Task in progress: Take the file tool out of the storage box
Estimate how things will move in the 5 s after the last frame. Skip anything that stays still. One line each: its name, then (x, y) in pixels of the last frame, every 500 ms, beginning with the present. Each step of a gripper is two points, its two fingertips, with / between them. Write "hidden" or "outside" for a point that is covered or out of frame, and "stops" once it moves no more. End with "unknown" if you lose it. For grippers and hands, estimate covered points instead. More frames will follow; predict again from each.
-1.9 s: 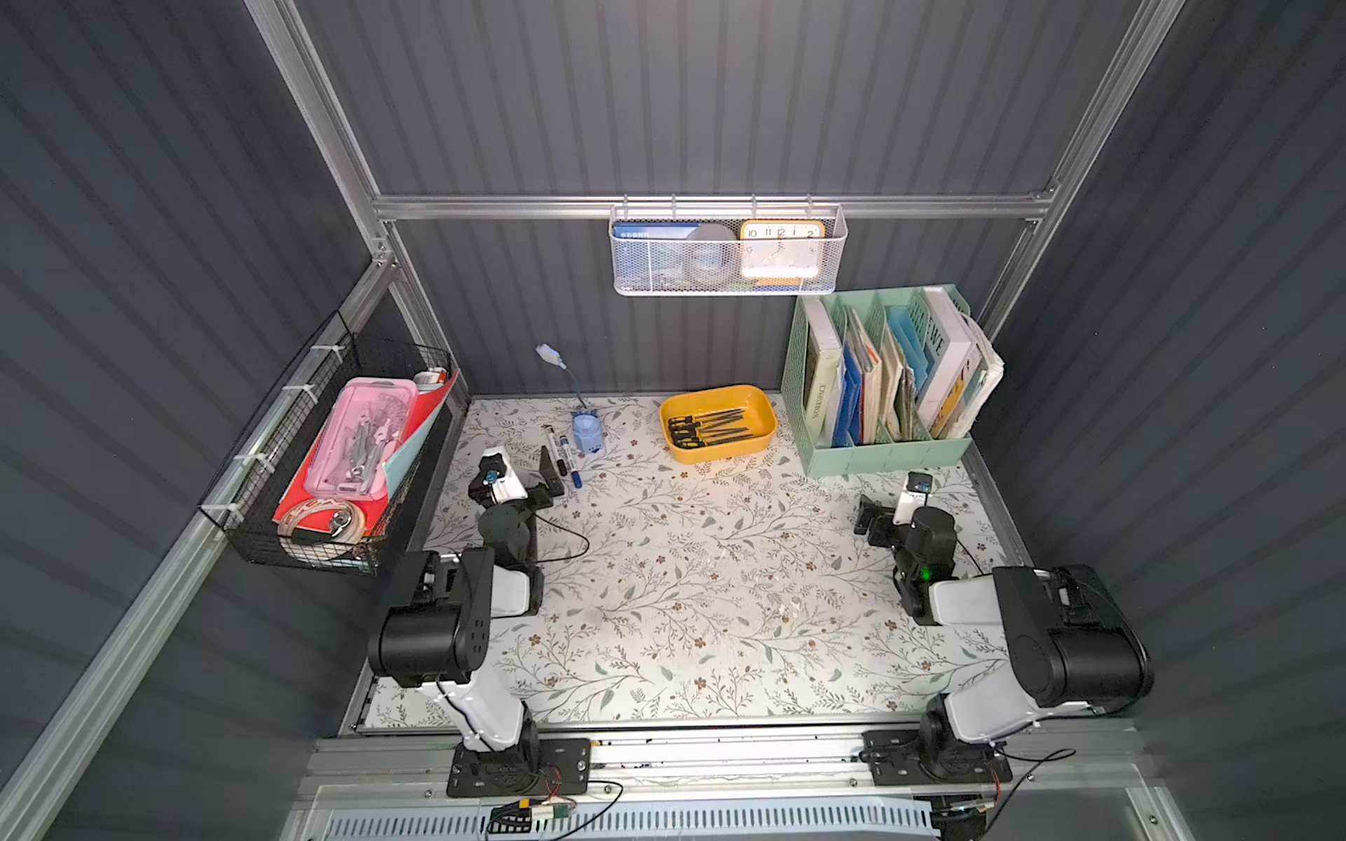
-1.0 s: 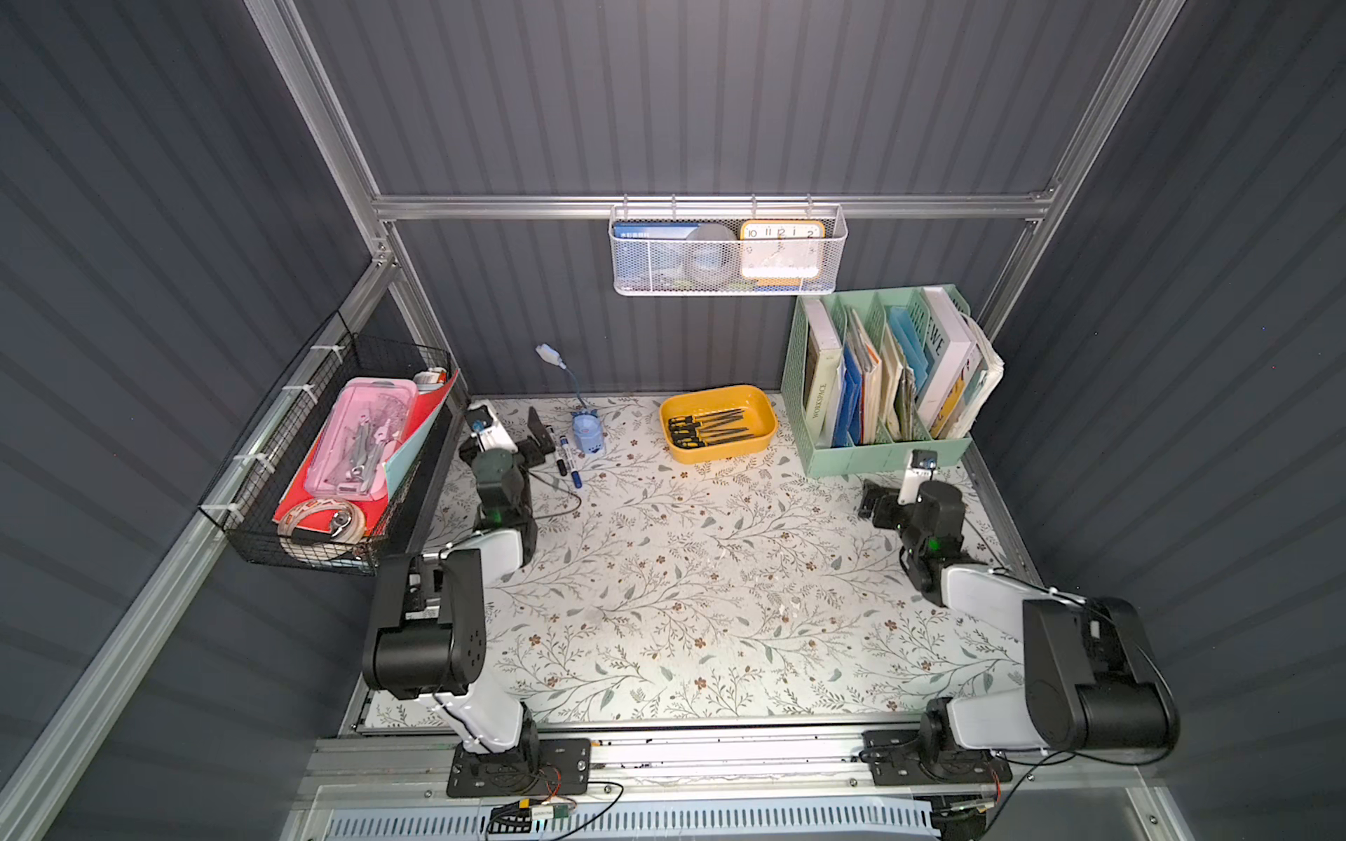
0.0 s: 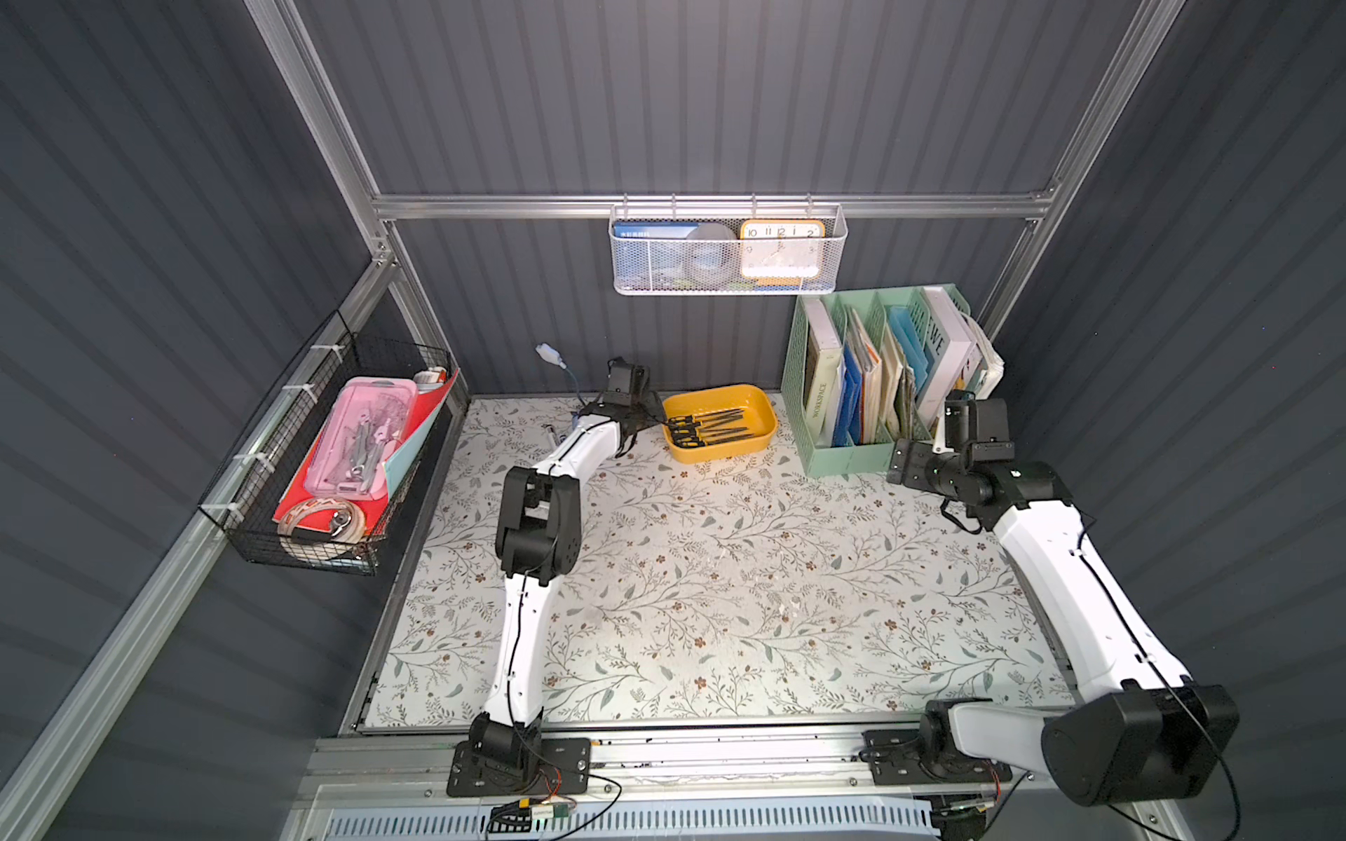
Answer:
yellow storage box: (717, 423) (717, 423) (719, 427) (713, 456) (749, 534) (747, 542) (748, 544) (750, 545) (760, 546) (804, 543) (849, 541)
file with black and yellow handle: (709, 429) (709, 429) (711, 433) (707, 460) (742, 538) (740, 547) (737, 547) (734, 548) (741, 548) (787, 545) (832, 541)
file with black and yellow handle: (704, 435) (704, 435) (707, 439) (700, 467) (732, 542) (730, 551) (727, 549) (724, 546) (730, 544) (775, 539) (820, 535)
file with black and yellow handle: (711, 437) (711, 437) (713, 442) (707, 471) (736, 551) (734, 557) (729, 556) (725, 556) (730, 554) (775, 550) (820, 545)
robot's left gripper: (636, 415)/(660, 406) (658, 419)/(678, 413) (665, 428)/(668, 427) (658, 448)/(660, 448) (695, 496)/(696, 497) (686, 490)/(708, 499) (644, 438)/(673, 440) stops
robot's right gripper: (895, 460)/(951, 469) (890, 471)/(945, 480) (885, 475)/(938, 483) (871, 480)/(917, 487) (810, 500)/(848, 493) (770, 502)/(804, 492) (748, 509)/(776, 499) (758, 510)/(766, 507) (796, 532)/(799, 532) (876, 548)/(879, 548) (893, 532)/(896, 532)

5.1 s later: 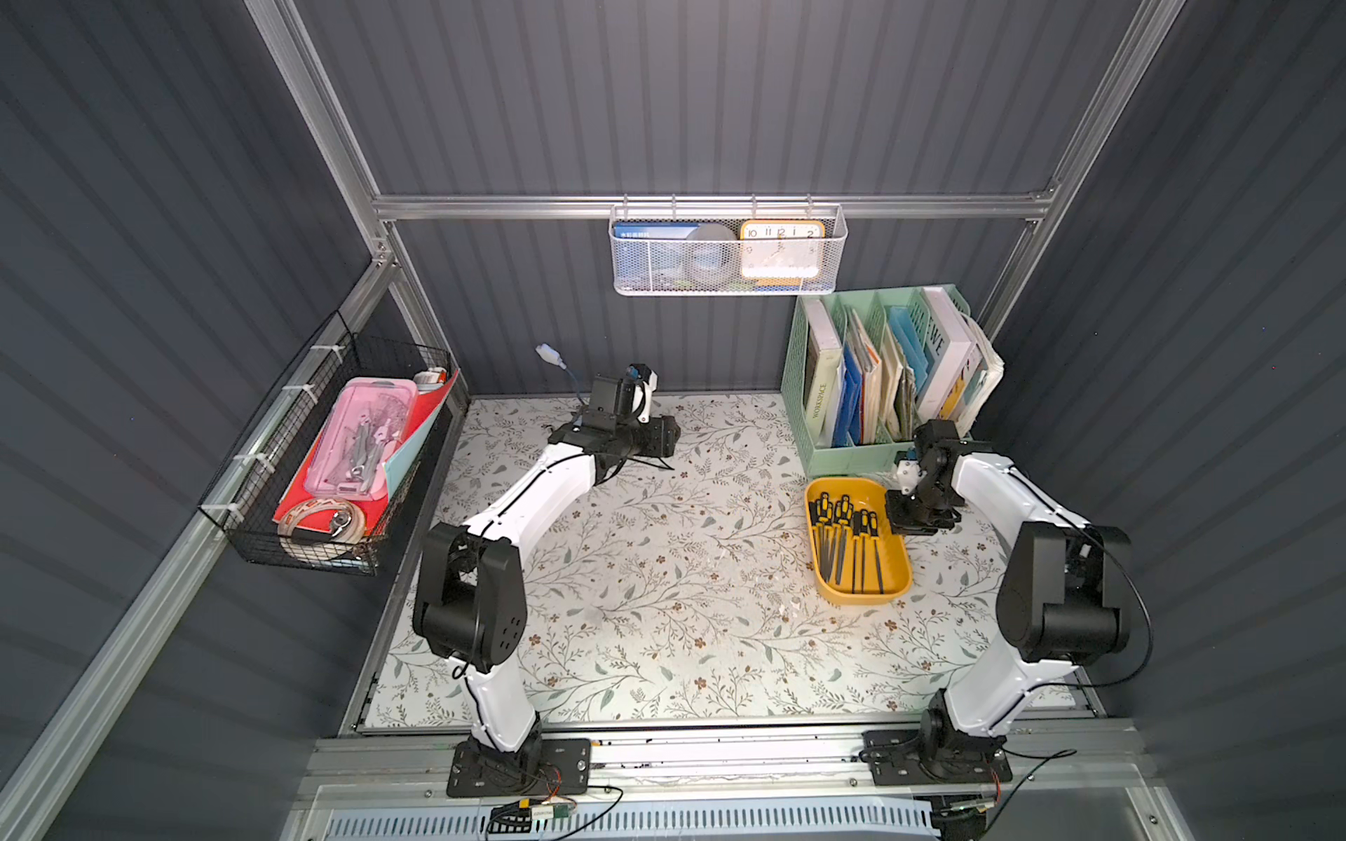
file with black and yellow handle: (841, 540) (841, 540) (841, 540) (841, 540) (841, 540) (841, 540) (832, 528) (789, 478) (764, 448) (747, 458) (727, 464)
robot's left gripper: (647, 429)/(678, 431) (648, 427)/(680, 429) (649, 423)/(681, 423) (649, 423)/(681, 423) (647, 423)/(680, 423) (647, 425)/(679, 425) (657, 424)/(688, 425) (713, 442)/(726, 448) (751, 468)/(757, 474) (753, 457)/(757, 459) (750, 456)/(751, 456)
robot's right gripper: (892, 531)/(900, 531) (878, 485)/(900, 488) (841, 492)/(863, 495) (840, 502)/(859, 505) (841, 506)/(850, 507) (838, 511)/(849, 512) (834, 492)/(840, 493) (791, 443)/(794, 445) (766, 420)/(767, 422) (754, 428)/(755, 430) (751, 427)/(758, 433)

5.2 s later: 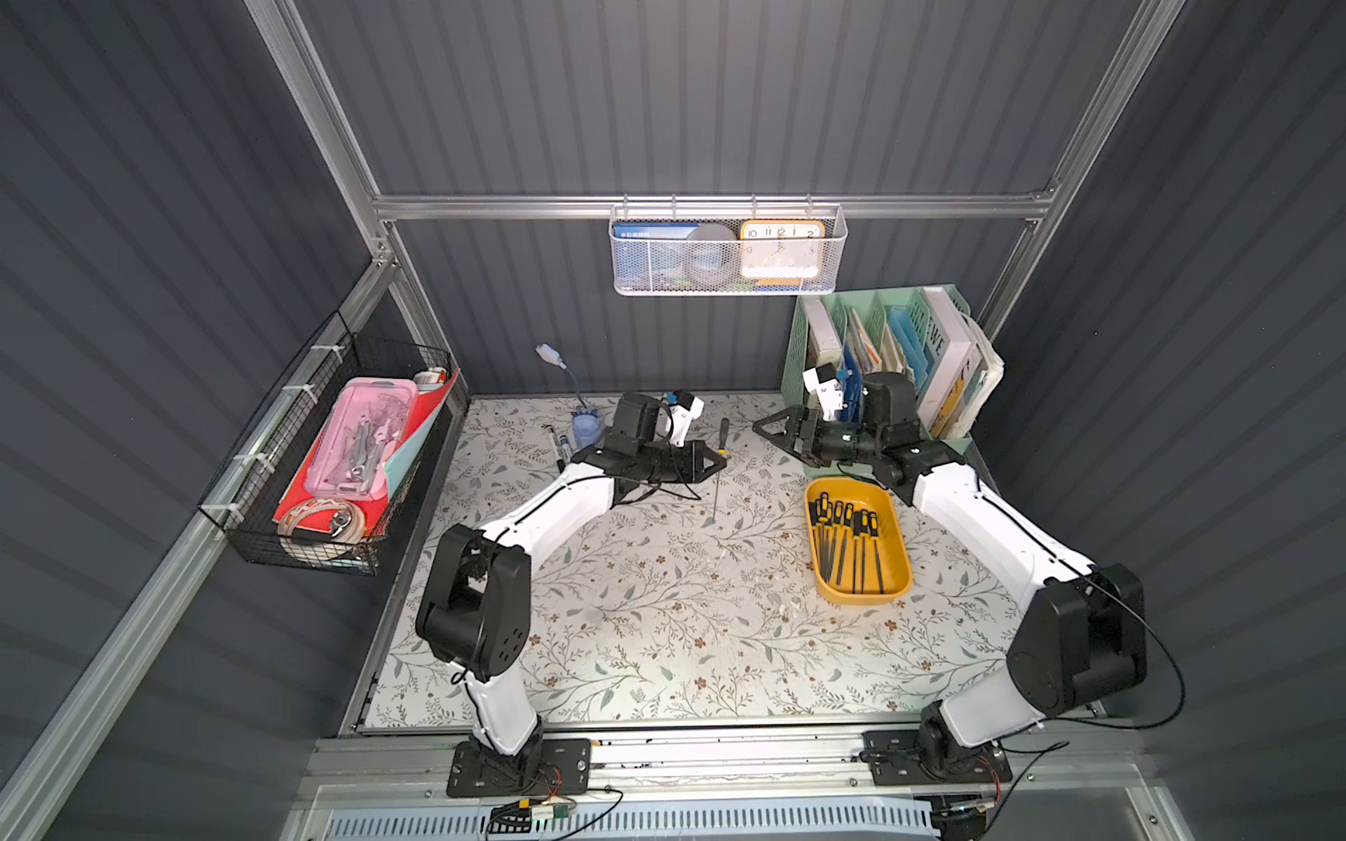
file with black and yellow handle: (719, 467) (642, 511) (580, 546) stops
file with black and yellow handle: (829, 534) (829, 534) (829, 534) (829, 534) (829, 534) (829, 534) (829, 534) (828, 533) (823, 518) (800, 464) (772, 443)
robot's left gripper: (722, 463)/(723, 463) (608, 518)/(609, 518) (579, 541)/(580, 541) (565, 532)/(588, 533) (609, 455)/(638, 450) (649, 429)/(675, 423) (652, 428)/(678, 423) (652, 428)/(678, 423) (661, 418)/(685, 413) (715, 420)/(729, 421) (753, 450)/(763, 452)
robot's right gripper: (755, 428)/(772, 438) (775, 441)/(800, 451) (774, 452)/(799, 462) (776, 462)/(802, 472) (808, 476)/(834, 483) (814, 496)/(839, 499) (817, 507)/(828, 508) (816, 508)/(830, 510) (821, 498)/(826, 499) (795, 440)/(797, 442) (779, 413)/(780, 415)

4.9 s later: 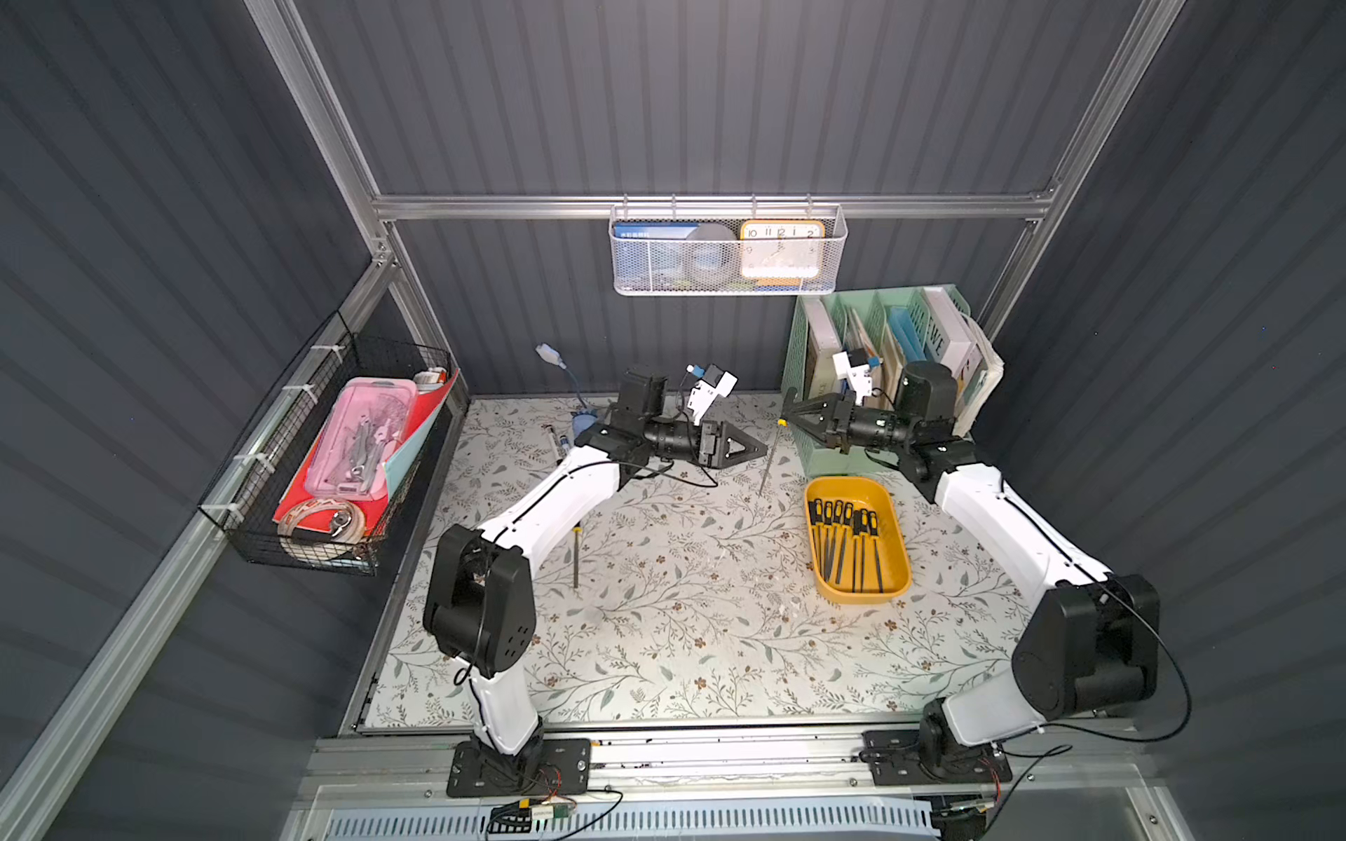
file with black and yellow handle: (776, 442) (760, 446) (725, 452) (673, 479) (627, 517) (607, 536) stops
robot's left gripper: (754, 450)/(764, 452) (756, 451)/(762, 452) (747, 451)/(747, 451) (652, 503)/(652, 503) (610, 534)/(610, 534) (605, 536)/(605, 536) (604, 540)/(605, 540) (590, 541)/(615, 539) (622, 430)/(655, 424) (645, 414)/(680, 405) (643, 413)/(680, 405)
robot's right gripper: (783, 413)/(784, 415) (767, 417)/(768, 419) (760, 416)/(769, 428) (779, 435)/(804, 449) (778, 441)/(805, 456) (777, 446)/(804, 461) (777, 451)/(805, 466) (781, 455)/(810, 470) (832, 473)/(858, 484) (824, 502)/(843, 506) (826, 515)/(838, 517)

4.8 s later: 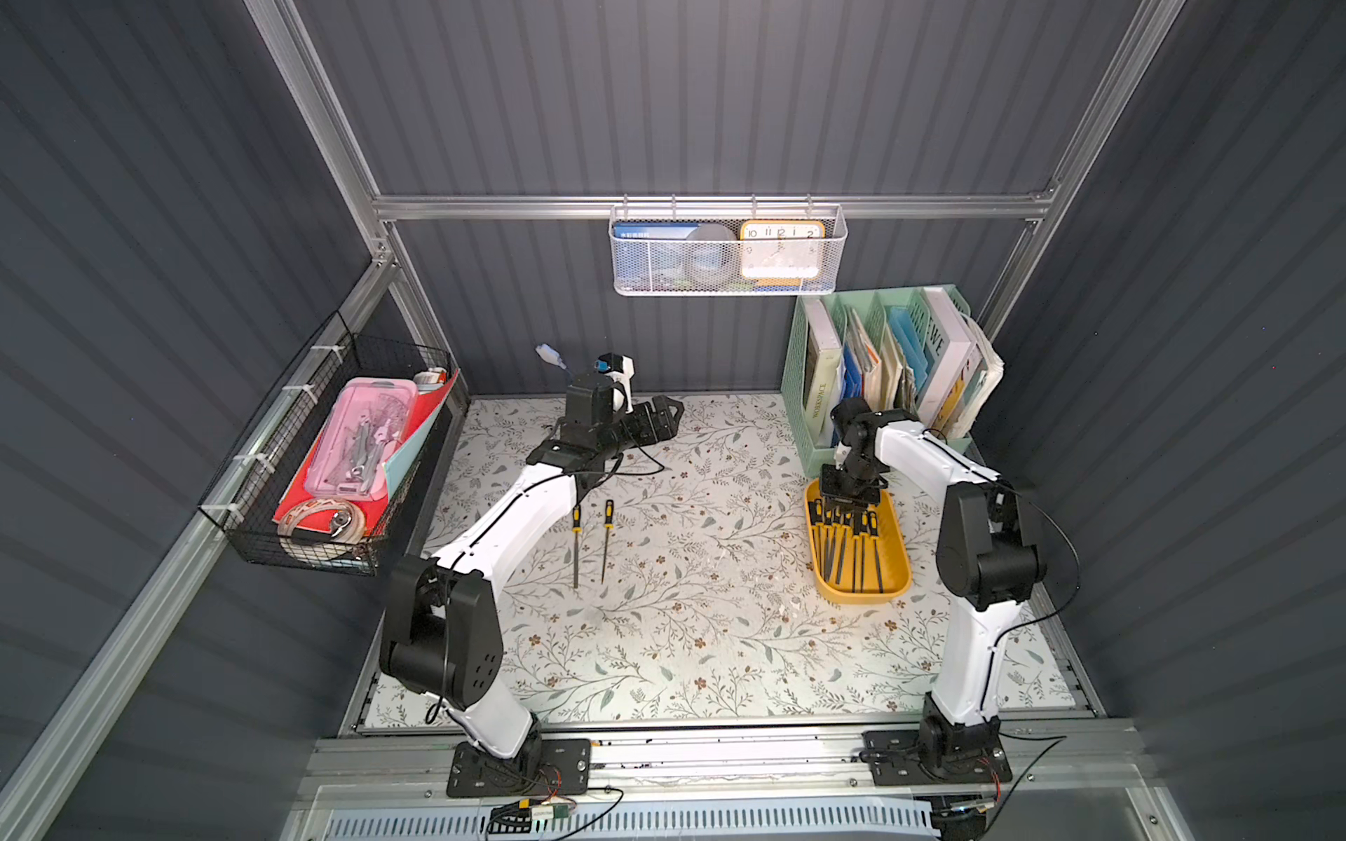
file with black and yellow handle: (829, 545) (829, 545) (829, 545) (829, 545) (832, 533) (780, 490) (732, 477) (720, 484) (711, 491) (689, 485) (653, 528)
robot's left gripper: (644, 414)/(680, 407) (641, 412)/(679, 405) (639, 410)/(677, 404) (639, 404)/(678, 398) (644, 403)/(682, 398) (696, 405)/(720, 409) (715, 424)/(728, 428) (724, 433)/(730, 436) (724, 440)/(725, 441) (685, 445)/(690, 444) (647, 494)/(653, 493)
robot's right gripper: (826, 509)/(838, 511) (823, 519)/(834, 520) (822, 520)/(835, 521) (821, 524)/(830, 524) (821, 521)/(826, 521) (778, 462)/(781, 463) (729, 448)/(730, 449) (715, 456)/(717, 456) (711, 459)/(713, 460) (742, 451)/(759, 457) (753, 466)/(773, 473)

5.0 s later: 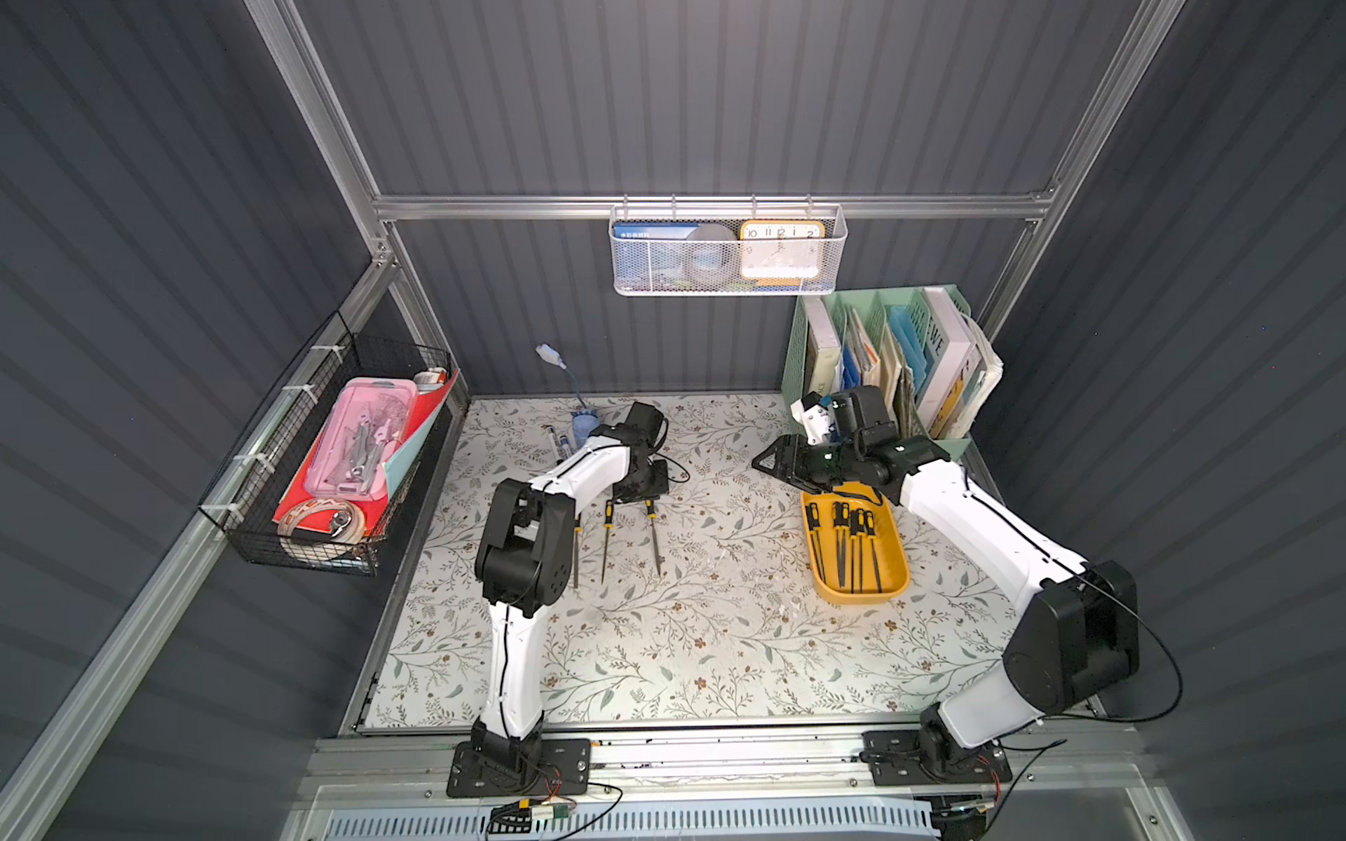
file with black and yellow handle: (654, 528) (635, 538) (625, 540) stops
robot's left gripper: (648, 494)/(654, 493) (631, 505)/(637, 505) (617, 507)/(623, 507) (607, 505)/(622, 505) (609, 468)/(634, 467) (593, 502)/(616, 497) (590, 501)/(609, 496) (588, 508)/(605, 503) (589, 511)/(603, 507) (589, 517)/(598, 515) (588, 516)/(595, 515)
robot's right gripper: (753, 465)/(772, 472) (753, 474)/(773, 482) (753, 475)/(772, 483) (753, 476)/(773, 484) (767, 478)/(785, 485) (790, 483)/(806, 490) (789, 488)/(806, 494) stops

